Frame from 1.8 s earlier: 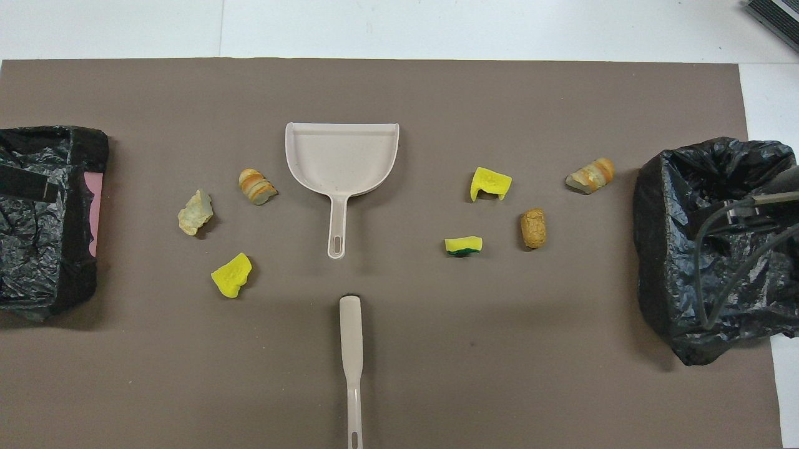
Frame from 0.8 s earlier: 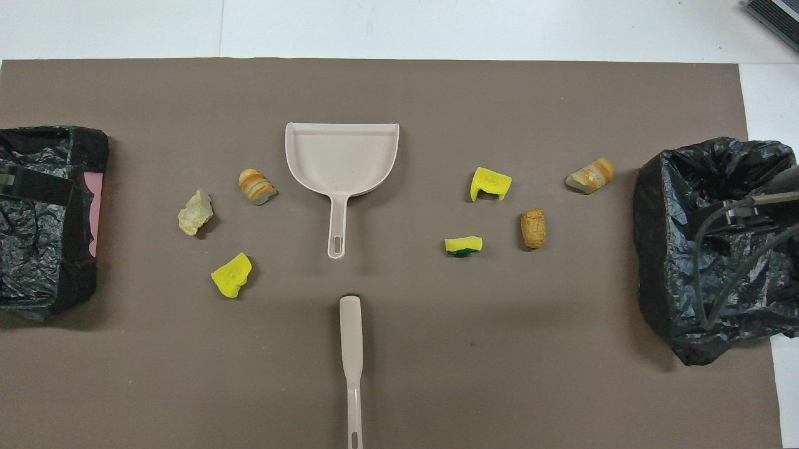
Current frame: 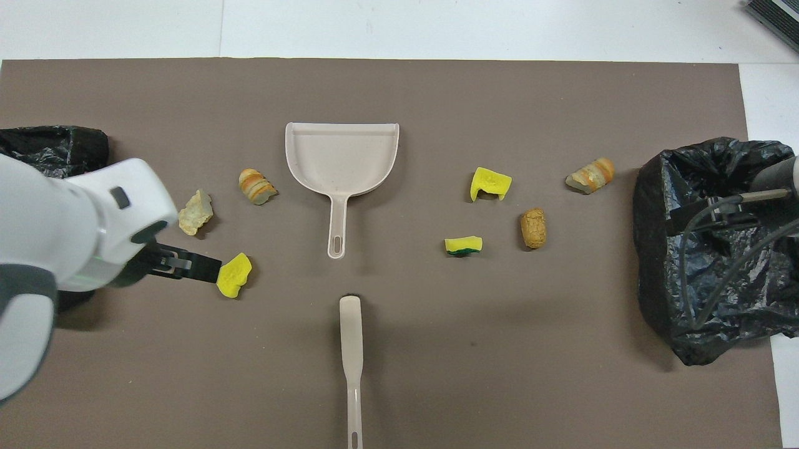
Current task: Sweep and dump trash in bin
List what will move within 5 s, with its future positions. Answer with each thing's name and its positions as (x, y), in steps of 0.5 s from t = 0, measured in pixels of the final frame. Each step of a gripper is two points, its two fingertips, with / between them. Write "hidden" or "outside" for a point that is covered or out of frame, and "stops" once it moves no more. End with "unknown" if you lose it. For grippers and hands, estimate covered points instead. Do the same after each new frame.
beige dustpan: (342, 181) (342, 181) (342, 181) (342, 181) (342, 181) (342, 181) (341, 180) (349, 171) (359, 163) (383, 162) (396, 210)
beige hand brush: (352, 373) (352, 373) (352, 373) (352, 373) (347, 374) (313, 370) (246, 328) (190, 284) (142, 244) (145, 232) (155, 233)
robot's left gripper: (205, 268)/(141, 256) (315, 325)/(260, 317) (360, 376)/(310, 367) (370, 396)/(324, 388) (354, 396)/(341, 394) (321, 378)/(307, 377) (249, 344)/(235, 344) (178, 298)/(164, 298) (142, 261)/(128, 261) (148, 250)/(134, 251) (154, 251)/(141, 251)
robot's right gripper: (733, 222)/(670, 228) (681, 226)/(621, 237) (544, 214)/(491, 226) (444, 227)/(396, 241) (383, 218)/(336, 229) (365, 218)/(320, 228) (353, 221)/(333, 225) (363, 200)/(347, 202) (386, 208)/(369, 211) (442, 206)/(426, 216) (461, 232)/(452, 247)

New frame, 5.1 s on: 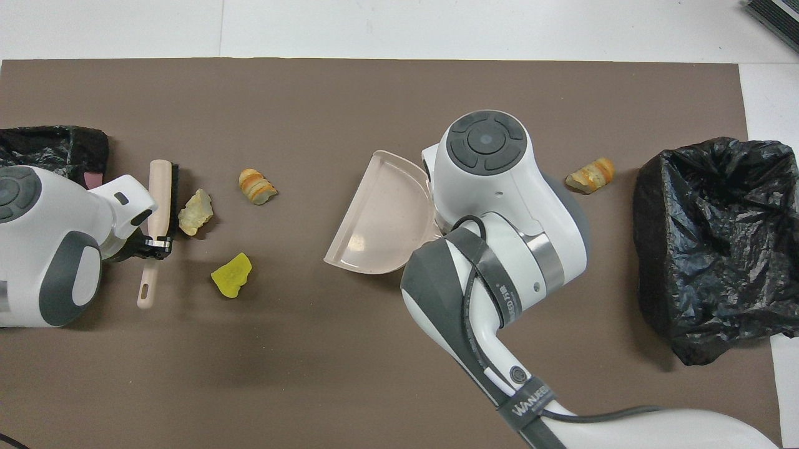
beige dustpan: (398, 221) (395, 233) (390, 242) (386, 243) (386, 243) (385, 244) (378, 252) (352, 269) (345, 276) (344, 274) (359, 264)
beige hand brush: (157, 233) (198, 241) (235, 249) (269, 259) (311, 276) (305, 280) (231, 287) (189, 305) (205, 310) (248, 317) (287, 321)
pale pastry chunk: (195, 213) (232, 217) (267, 222) (303, 233) (350, 253) (365, 267) (359, 276) (333, 294) (326, 301) (326, 298) (349, 291)
short striped croissant piece: (257, 186) (267, 188) (283, 192) (320, 206) (372, 231) (376, 234) (367, 240) (340, 257) (332, 264) (331, 261) (345, 252)
yellow sponge wedge: (231, 274) (231, 274) (231, 274) (231, 274) hidden hidden hidden (232, 274) (236, 274) (276, 274) (318, 269)
robot's left gripper: (158, 252)/(144, 251) (195, 261)/(182, 259) (235, 267)/(223, 265) (267, 277)/(255, 273) (313, 298)/(302, 292) (311, 299)/(298, 295) (236, 303)/(221, 304) (190, 324)/(176, 328) (210, 325)/(196, 328) (256, 334)/(243, 335) (298, 338)/(285, 338)
robot's right gripper: (462, 235)/(454, 251) (463, 242)/(459, 259) (449, 241)/(446, 258) (439, 241)/(436, 258) (439, 242)/(437, 258) (439, 241)/(436, 257) (431, 239)/(432, 256) (403, 257)/(403, 274) (396, 264)/(396, 281) (395, 264)/(395, 280) (407, 255)/(407, 271)

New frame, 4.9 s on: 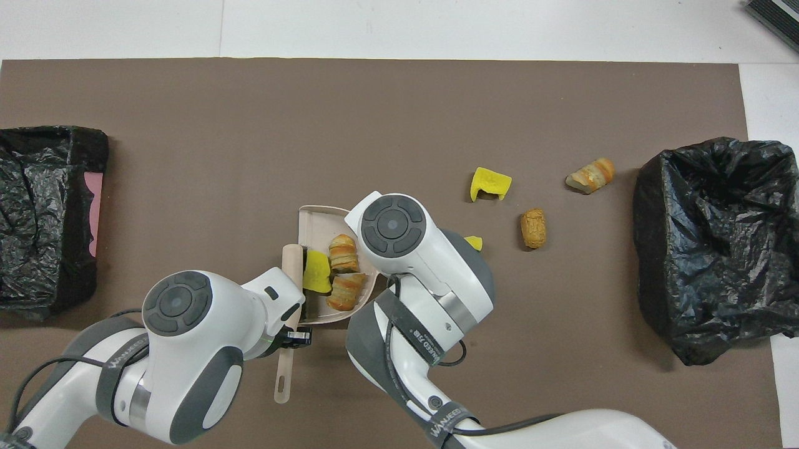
beige dustpan: (357, 266) (372, 254) (403, 235) (471, 209) (577, 198) (688, 214) (779, 242) (796, 244) (797, 226) (789, 232) (693, 218)
beige hand brush: (288, 323) (278, 309) (282, 311) (314, 343) (351, 377) (364, 386) stops
pale pastry chunk: (347, 292) (364, 281) (398, 264) (470, 239) (574, 228) (682, 243) (775, 268) (780, 267) (747, 270) (732, 266) hidden
short striped croissant piece: (343, 253) (360, 242) (394, 224) (463, 198) (563, 186) (669, 200) (766, 223) (779, 226) (756, 230) (736, 230) hidden
yellow sponge wedge: (316, 271) (333, 260) (366, 243) (436, 219) (538, 206) (645, 218) (740, 242) (746, 238) (747, 242) hidden hidden
robot's left gripper: (293, 340)/(281, 339) (295, 325)/(283, 325) (283, 320)/(270, 322) (329, 364)/(316, 366) (366, 412)/(352, 413) (374, 421)/(361, 422) (372, 406)/(347, 408) (348, 333)/(297, 333) (239, 235)/(176, 230) (64, 195)/outside (23, 211)/outside
robot's right gripper: (406, 255)/(406, 271) (421, 246)/(420, 262) (453, 228)/(453, 245) (539, 189)/(541, 206) (657, 174)/(660, 192) (770, 185)/(775, 204) outside outside outside outside outside

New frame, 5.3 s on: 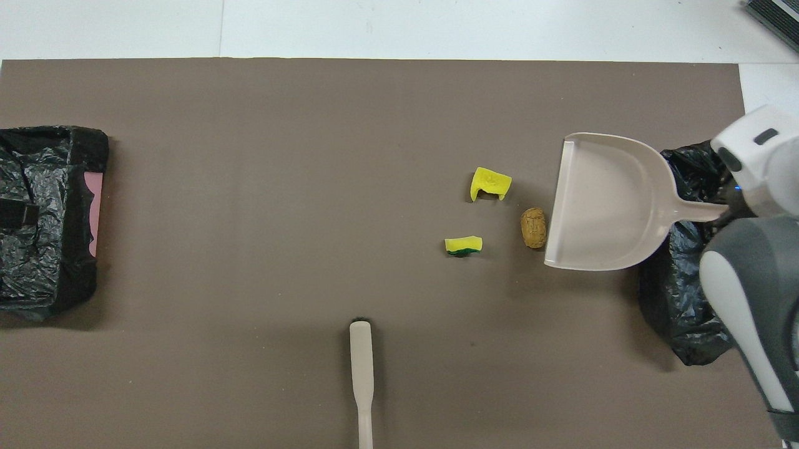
beige dustpan: (628, 203) (530, 159) (448, 153) (389, 181) (368, 191) stops
beige hand brush: (362, 384) (362, 384) (362, 384) (362, 384) (362, 384) (362, 384) (362, 384) (362, 384) (362, 384) (367, 382) (420, 352)
robot's left gripper: (27, 214)/outside (24, 215)/outside (24, 215)/outside (24, 216)/outside (24, 216)/outside (24, 216)/outside (27, 219)/outside (65, 212)/outside (223, 184)/(158, 173) (326, 194)/(271, 187) (382, 214)/(335, 210)
robot's right gripper: (715, 203)/(713, 223) (594, 193)/(583, 207) (487, 198)/(472, 205) (393, 226)/(377, 227) (391, 217)/(348, 214) (402, 268)/(348, 271) (399, 366)/(346, 369) (390, 416)/(344, 420) (386, 427)/(352, 430) (375, 433)/(362, 434) (427, 395)/(413, 394)

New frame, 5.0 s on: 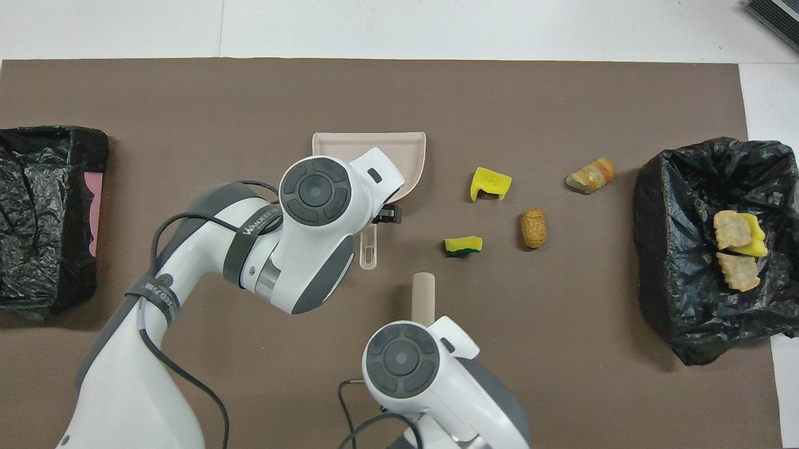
beige dustpan: (368, 191) (368, 191) (368, 187) (355, 187) (335, 183) (322, 190) (322, 206) (327, 223) (331, 231) stops
beige hand brush: (422, 350) (520, 269) hidden (603, 217) (561, 223) (556, 224) (559, 238) (525, 252) (461, 262) (395, 273) (393, 271)
notched yellow sponge piece: (491, 183) (491, 183) (491, 183) (491, 183) (491, 183) (491, 183) (491, 183) (461, 183) (409, 185) (365, 188) (357, 187)
yellow and green sponge piece: (463, 246) (463, 246) (463, 246) (463, 246) (463, 246) (463, 246) (463, 246) (453, 249) (408, 251) (327, 245) (329, 233)
small brown bread roll: (533, 228) hidden (533, 228) (533, 228) (533, 228) (529, 230) (527, 231) (499, 237) (432, 247) (350, 257) (338, 259)
long striped croissant piece: (591, 175) (591, 175) (591, 175) (572, 177) (531, 188) (521, 190) (521, 192) (490, 195) (430, 206) (367, 223) (361, 223)
robot's left gripper: (383, 215)/(336, 211) (389, 230)/(347, 227) (370, 224)/(355, 223) (342, 235)/(327, 231) (301, 228)/(288, 218) (269, 220)/(261, 207) (266, 216)/(264, 201) (273, 232)/(272, 217) (277, 248)/(275, 233) stops
robot's right gripper: (431, 392)/(417, 391) (532, 304)/(518, 303) (639, 259)/(623, 260) (617, 243)/(603, 245) (576, 247)/(564, 251) (564, 249)/(552, 252) (587, 265)/(574, 268) (549, 275)/(537, 277) (471, 291)/(459, 294) (405, 306)/(392, 309) (404, 308)/(391, 309)

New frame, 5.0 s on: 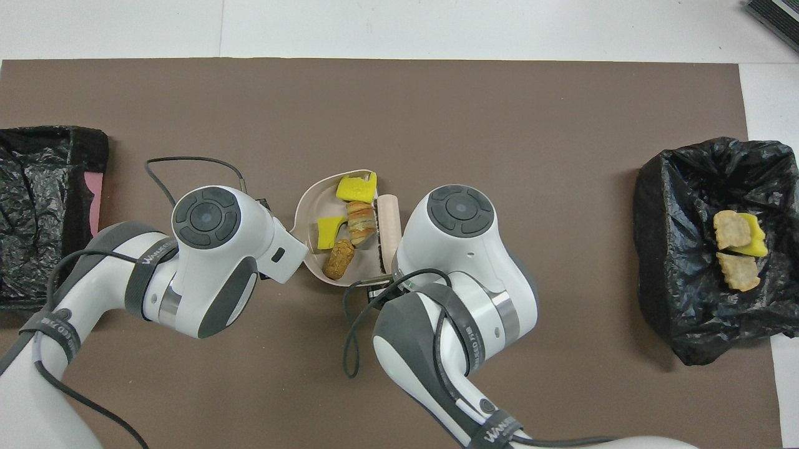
beige dustpan: (327, 231) (323, 228) (302, 221) (245, 212) (122, 208) (14, 214) (1, 249) hidden hidden (26, 185) (65, 150)
beige hand brush: (393, 271) (391, 300) (362, 359) (367, 374) stops
notched yellow sponge piece: (357, 187) (353, 184) (329, 178) (275, 167) (153, 160) (16, 159) hidden hidden hidden hidden hidden
yellow and green sponge piece: (330, 232) (326, 230) (301, 222) (243, 213) (122, 213) hidden hidden (4, 212) (4, 212) hidden (4, 212)
small brown bread roll: (338, 259) (334, 257) (310, 250) (250, 243) (136, 246) (12, 253) hidden (24, 254) (19, 249) stops
long striped croissant piece: (361, 223) (357, 220) (332, 213) (278, 204) (161, 202) (23, 207) (2, 222) (48, 211) stops
robot's left gripper: (275, 249)/(272, 234) (274, 248)/(271, 233) (244, 238)/(242, 223) (182, 228)/(180, 212) (37, 238)/(32, 220) outside outside outside outside outside (92, 206)/(75, 196)
robot's right gripper: (406, 307)/(393, 309) (419, 322)/(406, 323) (374, 396)/(360, 397) (378, 413)/(358, 415) (397, 394)/(346, 396) (473, 315)/(414, 317) (591, 243)/(532, 247) (674, 214)/(612, 209) (717, 206)/(654, 205) (746, 204)/(681, 204) (739, 204)/(674, 205)

